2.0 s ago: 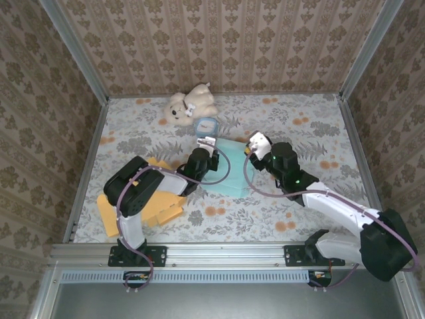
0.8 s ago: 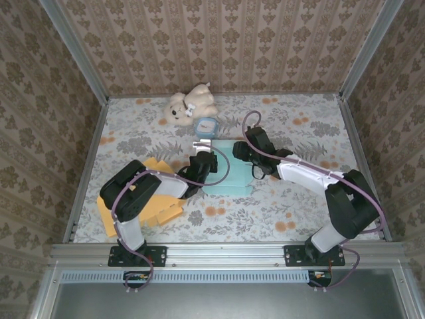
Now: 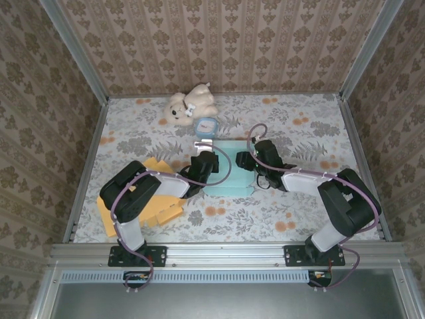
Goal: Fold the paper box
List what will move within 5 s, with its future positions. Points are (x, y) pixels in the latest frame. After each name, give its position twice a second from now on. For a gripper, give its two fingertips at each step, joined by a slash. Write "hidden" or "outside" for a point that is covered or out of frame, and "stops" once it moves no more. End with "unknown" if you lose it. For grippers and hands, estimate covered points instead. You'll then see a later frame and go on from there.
robot's right gripper: (239, 156)/(249, 157) (250, 155)/(260, 156) (245, 155)/(255, 156) (236, 158)/(246, 158) (235, 159)/(245, 159) (242, 162)/(253, 161) (259, 163)/(271, 162) (255, 169)/(266, 167) (253, 168)/(263, 166) (258, 164)/(269, 163) (250, 163)/(261, 162)

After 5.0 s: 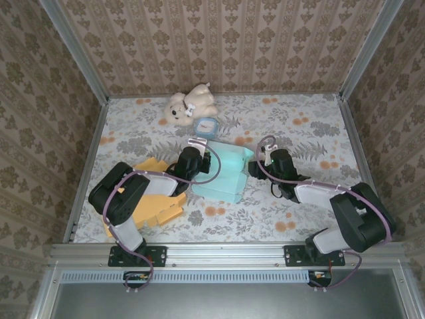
teal paper box: (222, 171) (223, 171) (224, 171) (229, 169) (234, 170) (235, 171) (232, 173) stops
robot's left gripper: (206, 152)/(206, 152) (207, 152)/(207, 152) (207, 153)/(208, 153) (210, 155)/(211, 155) (210, 155)/(211, 155) (213, 156)/(213, 156) (209, 156)/(210, 156) (213, 157)/(214, 157) (216, 157)/(216, 157) (215, 155)/(217, 156) (211, 157)/(218, 160)
robot's right gripper: (250, 163)/(261, 162) (244, 164)/(253, 162) (238, 163)/(245, 161) (243, 157)/(248, 156) (249, 152)/(252, 152) (252, 153)/(259, 153) (244, 159)/(256, 159) (248, 152)/(260, 153) stops

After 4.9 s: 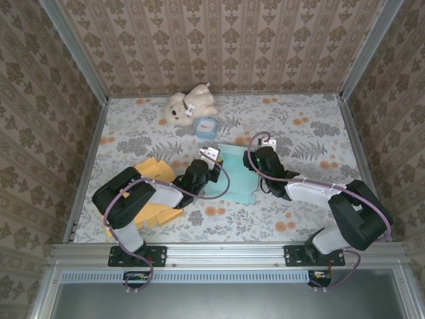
teal paper box: (232, 173) (232, 173) (233, 173) (232, 168) (232, 167) (233, 167) (233, 166) (233, 166) (233, 163) (229, 154) (221, 157)
robot's left gripper: (213, 156)/(219, 159) (208, 159)/(214, 163) (215, 157)/(220, 161) (219, 151)/(220, 152) (219, 149)/(219, 149) (214, 148)/(222, 151) (198, 164)/(209, 165) (198, 180)/(208, 180) (205, 176)/(205, 176) (200, 164)/(200, 164) (207, 152)/(207, 152)
robot's right gripper: (249, 153)/(261, 154) (249, 152)/(261, 153) (249, 152)/(261, 153) (247, 151)/(259, 152) (247, 150)/(259, 153) (248, 150)/(259, 153) (248, 150)/(259, 153) (247, 148)/(259, 152) (249, 148)/(261, 151) (261, 144)/(274, 148) (283, 145)/(299, 148)

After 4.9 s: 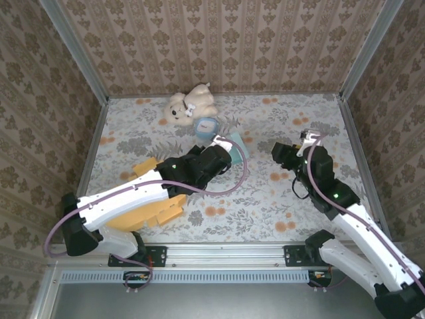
teal paper box: (221, 155) (219, 166) (217, 169) (218, 173) (219, 174) (221, 173) (223, 172) (224, 173) (225, 174) (225, 174) (224, 178)
robot's left gripper: (206, 151)/(206, 151) (210, 153)/(210, 153) (229, 148)/(228, 157) (211, 137)/(213, 154) (213, 144)/(216, 161) (216, 149)/(217, 157) (219, 154)/(219, 155) (220, 155)/(220, 155) (221, 157)/(221, 157) (222, 163)/(222, 163) (220, 170)/(220, 170)
robot's right gripper: (277, 143)/(293, 146) (292, 156)/(310, 159) (297, 157)/(316, 160) (293, 158)/(311, 162) (274, 161)/(292, 162) (258, 165)/(274, 161) (251, 160)/(266, 156) (255, 154)/(269, 149) (246, 160)/(255, 154) (241, 166)/(247, 158) (238, 173)/(242, 161)

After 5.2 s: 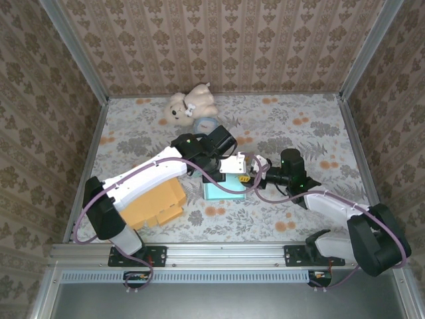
robot's left gripper: (221, 172)/(221, 172) (222, 170)/(222, 170) (216, 153)/(220, 166) (165, 131)/(188, 132) (184, 150)/(202, 141) (195, 161)/(212, 153) (202, 166)/(220, 159) (202, 172)/(217, 166) (204, 174)/(218, 168) (203, 178)/(216, 172) (199, 178)/(213, 173)
robot's right gripper: (237, 176)/(241, 164) (238, 173)/(239, 169) (239, 170)/(239, 169) (237, 171)/(238, 170) (237, 172)/(237, 171) (236, 172)/(237, 171) (236, 173)/(237, 171) (236, 180)/(238, 172) (238, 181)/(240, 172) (239, 181)/(244, 170) (245, 179)/(254, 169)

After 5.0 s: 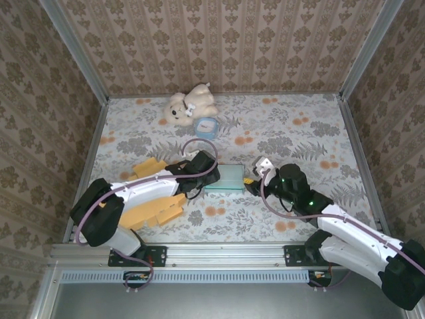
robot's left gripper: (199, 178)/(213, 173) (198, 180)/(212, 174) (197, 178)/(212, 174) (185, 177)/(205, 171) (191, 180)/(211, 171) (198, 186)/(216, 175) (199, 189)/(218, 179) (195, 188)/(214, 178) (199, 187)/(219, 178) (199, 188)/(219, 177) (199, 188)/(216, 172)
robot's right gripper: (244, 179)/(254, 169) (240, 169)/(253, 165) (237, 174)/(250, 173) (240, 175)/(253, 174) (240, 173)/(252, 174) (239, 173)/(251, 173) (239, 173)/(251, 173) (239, 173)/(250, 173) stops

